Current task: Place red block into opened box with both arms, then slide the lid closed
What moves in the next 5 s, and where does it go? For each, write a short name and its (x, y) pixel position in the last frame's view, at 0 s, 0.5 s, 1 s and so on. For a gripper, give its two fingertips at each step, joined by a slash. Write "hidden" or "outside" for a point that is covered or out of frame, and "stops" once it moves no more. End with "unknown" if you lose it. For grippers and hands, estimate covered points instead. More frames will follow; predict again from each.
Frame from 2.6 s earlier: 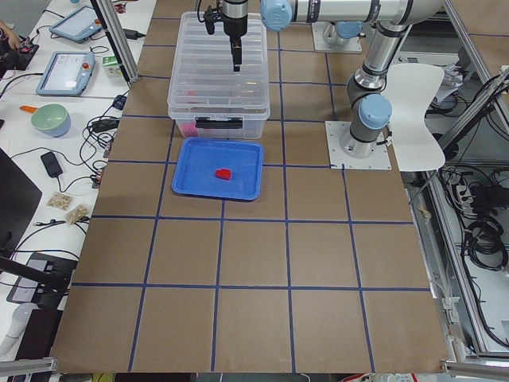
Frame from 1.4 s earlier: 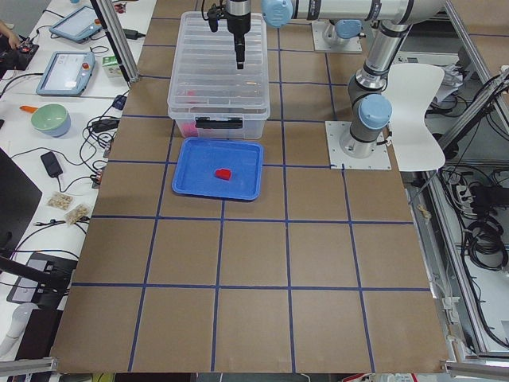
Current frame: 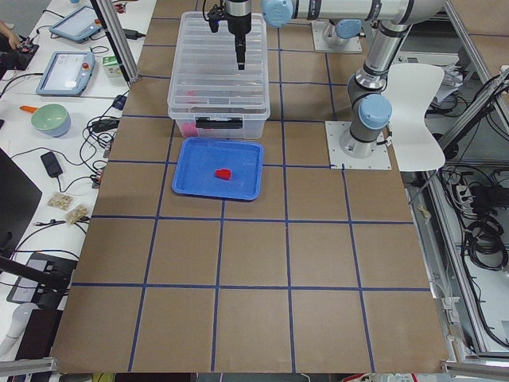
clear ribbed box lid: (220, 61) (220, 61) (220, 60) (220, 59) (221, 56) (221, 50) (221, 44) (222, 38) (222, 33) stops
robot's right gripper: (232, 17)/(234, 7) (230, 20)/(232, 10) (229, 19)/(231, 9) (229, 19)/(232, 8) (229, 15)/(232, 4) (230, 11)/outside (230, 7)/outside (232, 1)/outside outside stops

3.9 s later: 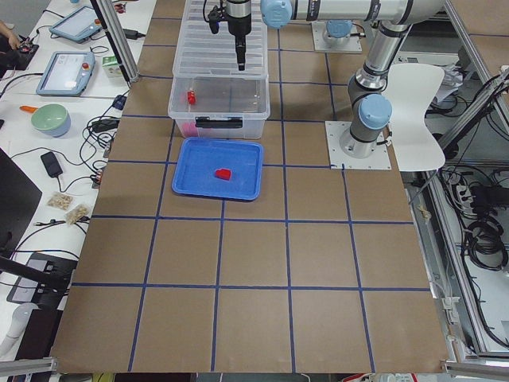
robot's left gripper: (242, 70)/(242, 55) (242, 70)/(242, 55) (242, 70)/(242, 55) (242, 70)/(241, 55) (241, 70)/(241, 55) (240, 73)/(240, 58) (235, 103)/(236, 85) (224, 151)/(229, 131) (226, 175)/(231, 156) (227, 182)/(232, 163) (226, 182)/(229, 170)

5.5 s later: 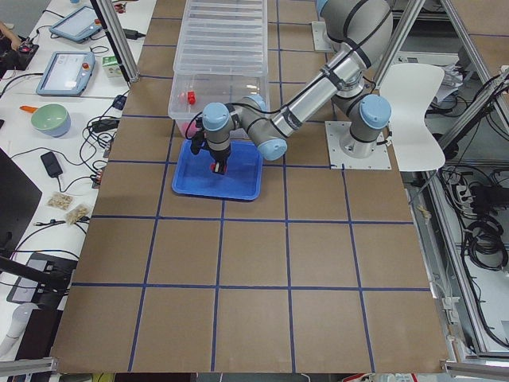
red block: (218, 167) (220, 145) (223, 123) (225, 101) hidden hidden hidden hidden hidden hidden hidden
robot's left gripper: (222, 172)/(224, 166) (218, 130)/(220, 124) (223, 98)/(224, 92) (231, 104)/(232, 99) (235, 113)/(235, 107) (237, 118)/(238, 113) (239, 121)/(240, 114) (236, 119)/(237, 104) (237, 99)/(238, 83) (240, 69)/(241, 53) (241, 63)/(242, 48)

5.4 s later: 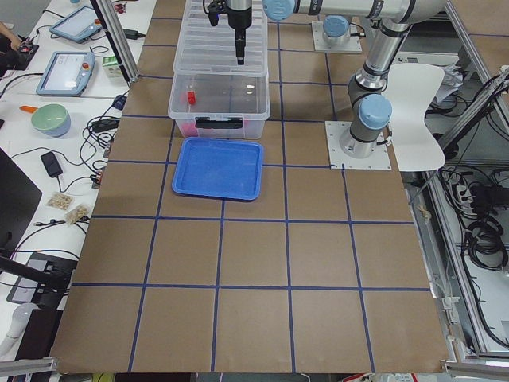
clear ribbed box lid: (223, 30) (223, 30) (223, 30) (222, 33) (222, 35) (222, 38) (221, 43) (221, 48) (220, 53) (220, 58) (220, 61)
robot's right gripper: outside outside outside outside outside outside (238, 3)/outside (238, 6)/outside (238, 12)/(239, 1) stops

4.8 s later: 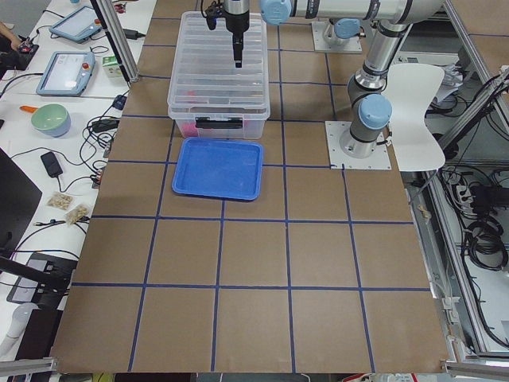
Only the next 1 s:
robot's right gripper: (237, 16)/(238, 5) (235, 1)/outside outside

